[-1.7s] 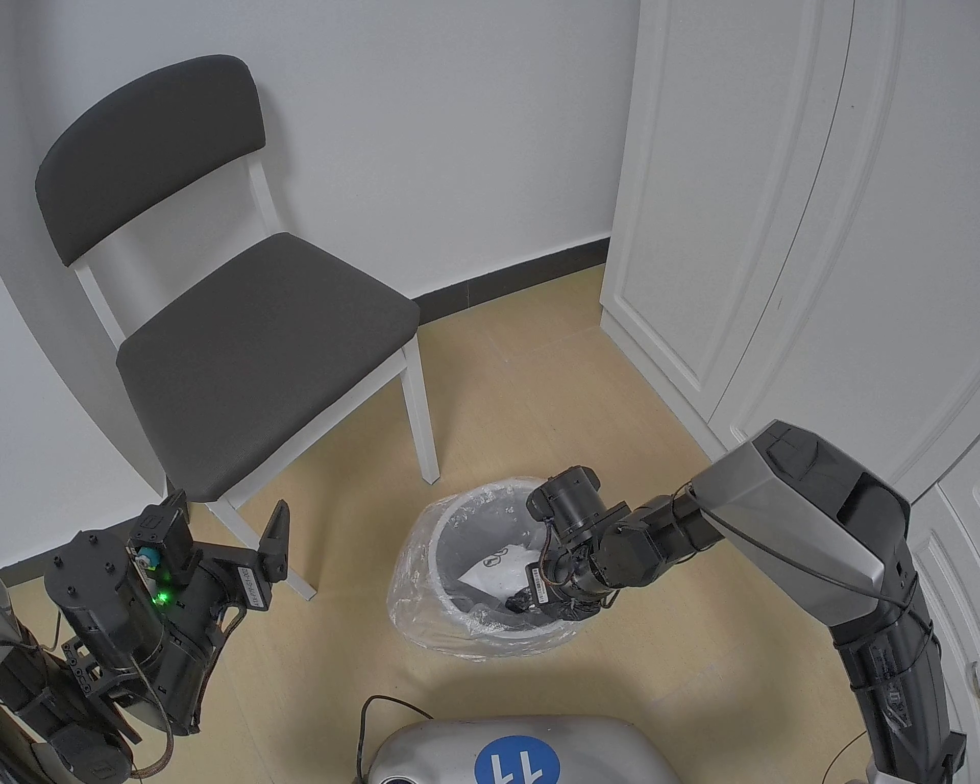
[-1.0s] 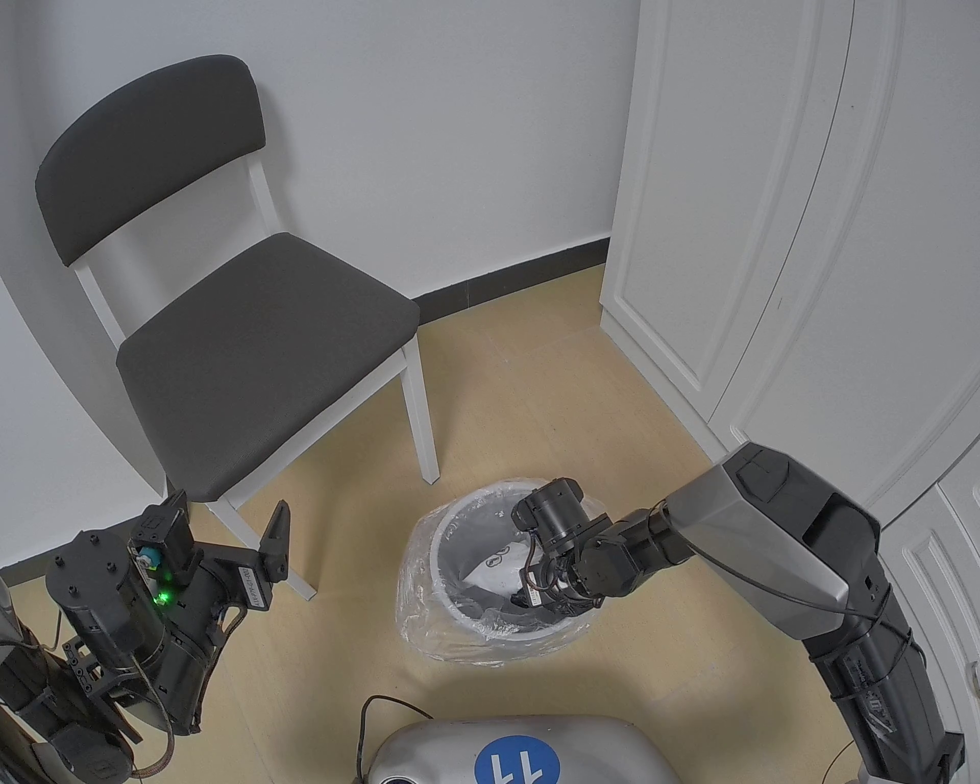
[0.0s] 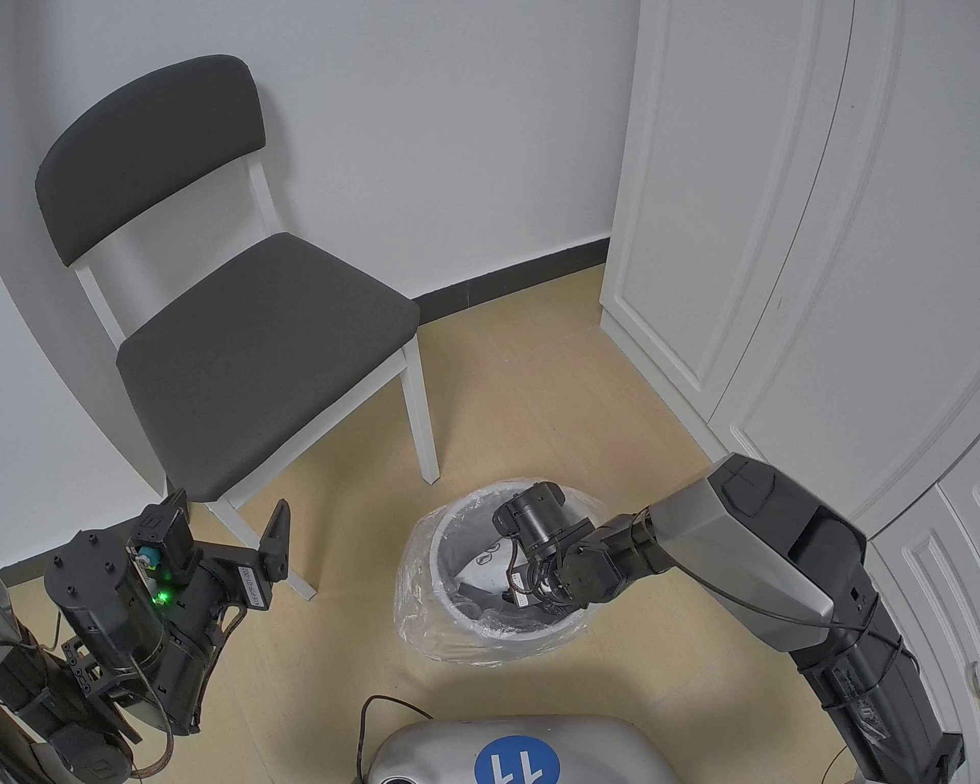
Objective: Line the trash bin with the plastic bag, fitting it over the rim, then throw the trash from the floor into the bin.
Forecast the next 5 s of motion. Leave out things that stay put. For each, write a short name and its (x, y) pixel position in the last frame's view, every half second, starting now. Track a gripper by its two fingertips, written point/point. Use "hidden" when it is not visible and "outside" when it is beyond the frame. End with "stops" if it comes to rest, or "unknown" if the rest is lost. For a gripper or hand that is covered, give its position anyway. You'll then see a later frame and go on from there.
robot's left gripper: (183, 496)/(280, 506) (184, 497)/(281, 507) (185, 498)/(282, 508) (184, 497)/(281, 507) (183, 496)/(280, 506) (183, 497)/(280, 507) (185, 500)/(282, 511) (189, 503)/(286, 515) (188, 500)/(286, 511) (187, 511)/(284, 526) (199, 509)/(297, 528)
robot's right gripper: (542, 576)/(547, 575) (539, 574)/(543, 573) (505, 573)/(572, 556) (534, 534)/(603, 518) (592, 502)/(655, 490) (607, 505)/(666, 499) (586, 550)/(642, 543) (597, 533)/(653, 528) (626, 503)/(686, 501) (659, 461)/(726, 456) (762, 472)/(824, 475)

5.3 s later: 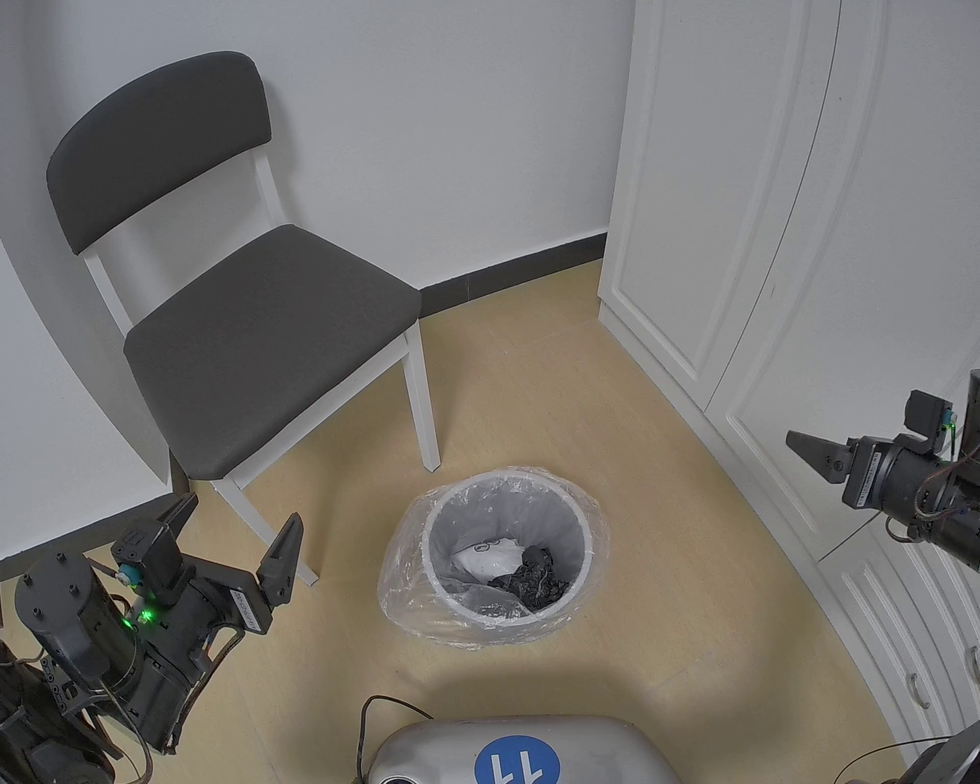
robot's left gripper: (194, 500)/(293, 519) (114, 442)/(210, 452) (10, 394)/(87, 376) outside/(12, 383) outside outside outside/(10, 608) (11, 642)/(76, 664) (42, 657)/(111, 691) stops
robot's right gripper: (792, 437)/(849, 443) (901, 408)/(947, 413) outside outside outside outside outside outside outside (939, 640)/outside (916, 664)/(969, 627)

